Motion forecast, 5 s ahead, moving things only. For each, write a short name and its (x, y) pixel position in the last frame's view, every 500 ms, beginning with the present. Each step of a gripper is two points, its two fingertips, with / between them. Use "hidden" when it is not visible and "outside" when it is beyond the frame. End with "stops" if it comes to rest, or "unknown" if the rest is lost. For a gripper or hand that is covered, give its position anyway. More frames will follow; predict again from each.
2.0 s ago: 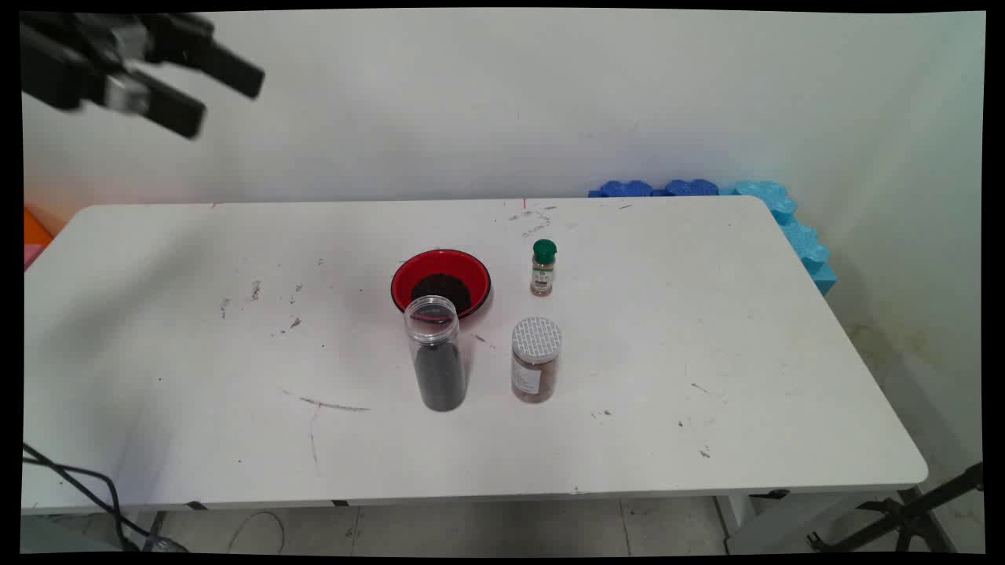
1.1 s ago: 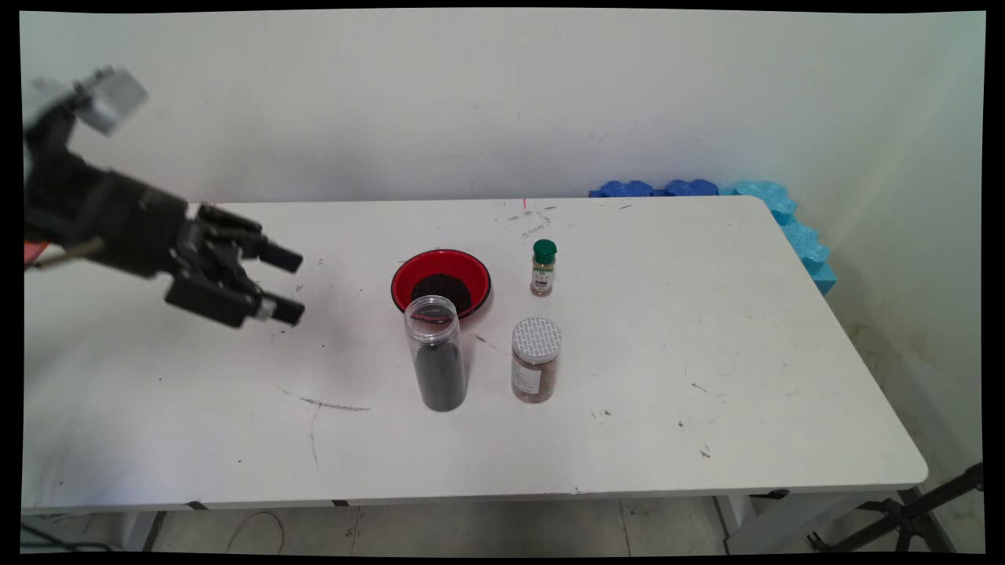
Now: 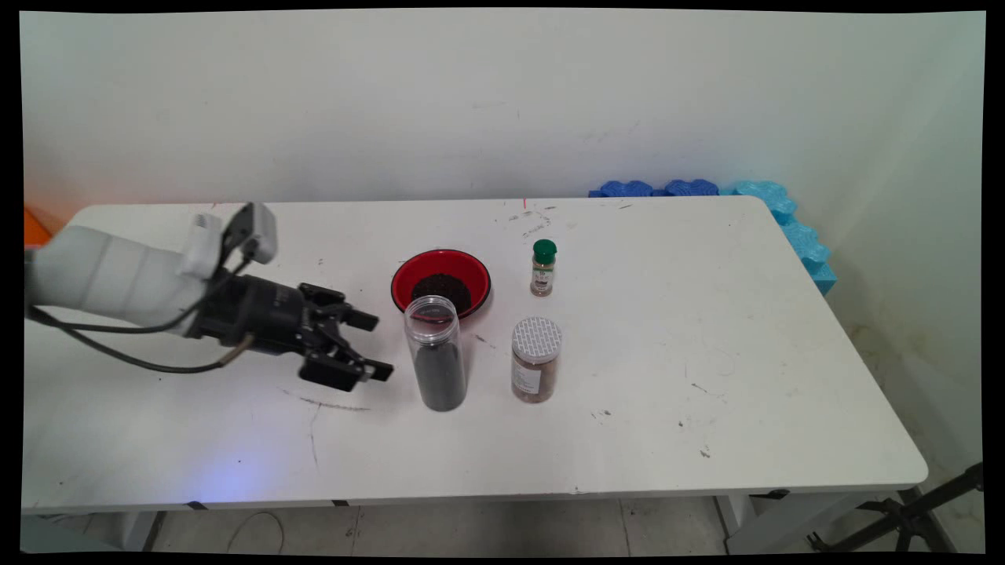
tall clear jar of black seeds: (437, 355) (437, 355) (437, 355) (438, 352) (434, 342) (429, 317) (430, 288) (432, 265) (437, 254) stops
black two-finger gripper: (391, 374)/(377, 323) (425, 374)/(409, 323) (440, 377)/(426, 326) (448, 368)/(433, 325) (448, 356)/(434, 317) (441, 332)/(431, 296) (442, 299)/(435, 274) (448, 265)/(440, 259) (453, 245)/(440, 254) (454, 241)/(436, 261) (456, 238)/(435, 267)

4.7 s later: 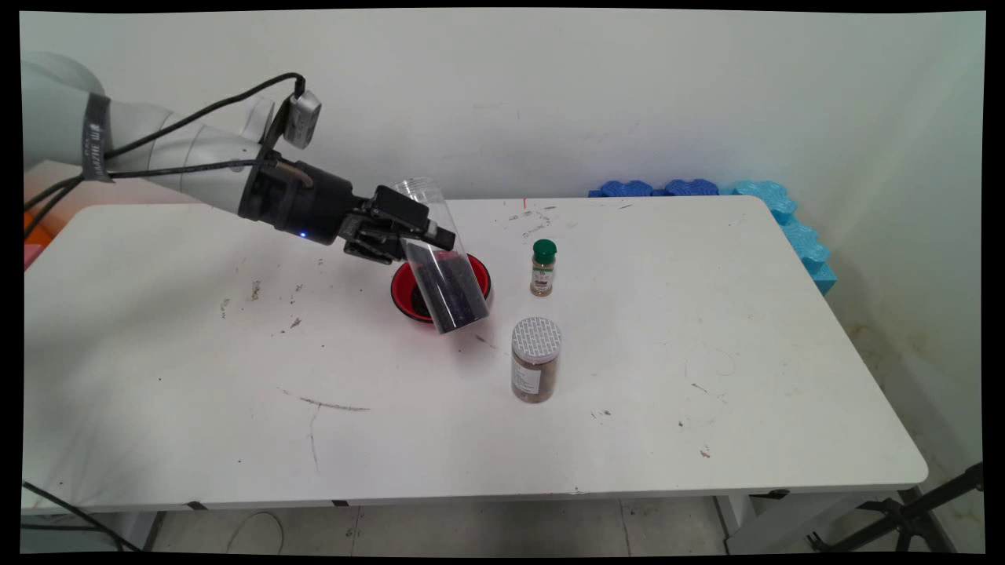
tall clear jar of black seeds: (438, 257) (444, 260) (451, 262) (461, 258) (477, 244) (486, 231) stops
black two-finger gripper: (454, 242)/(435, 265) (457, 236)/(435, 268) (460, 229)/(435, 270) (468, 221)/(442, 268) (481, 207)/(457, 257) (489, 197)/(468, 248) (490, 192)/(473, 245) stops

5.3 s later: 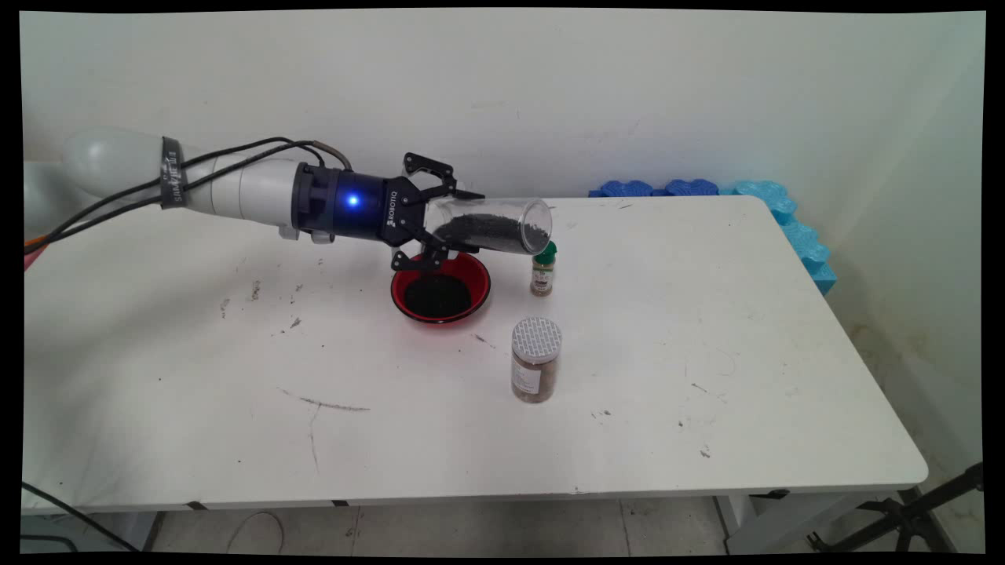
tall clear jar of black seeds: (487, 223) (487, 223) (485, 224) (482, 228) (476, 237) (467, 247) (457, 256) (446, 253) (427, 242) (409, 227) (392, 211)
black two-finger gripper: (485, 196)/(479, 250) (485, 196)/(479, 250) (484, 196)/(477, 250) (482, 201)/(474, 253) (477, 207)/(465, 257) (472, 215)/(450, 262) (467, 222)/(442, 263) (457, 227)/(434, 256) (439, 226)/(424, 239) (421, 223)/(412, 220) (404, 219)/(399, 200)

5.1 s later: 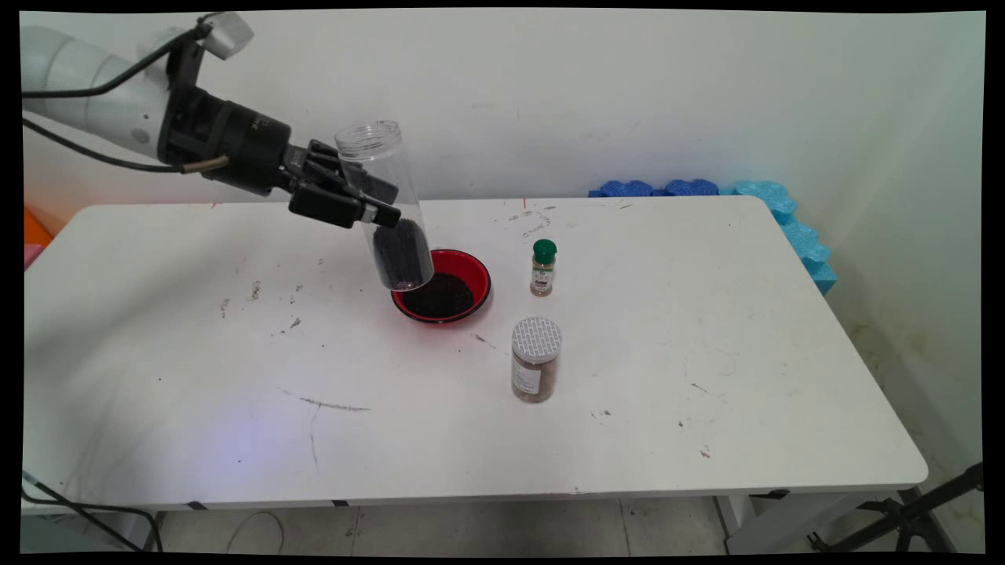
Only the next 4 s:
tall clear jar of black seeds: (388, 207) (384, 210) (389, 204) (398, 207) (408, 239) (422, 286) (440, 317) (450, 335) (455, 344)
black two-finger gripper: (399, 218)/(396, 195) (394, 231)/(396, 195) (400, 225)/(401, 187) (412, 226)/(408, 191) (422, 260)/(416, 225) (433, 307)/(427, 269) (453, 335)/(441, 294) (465, 352)/(452, 311) (471, 359)/(458, 320)

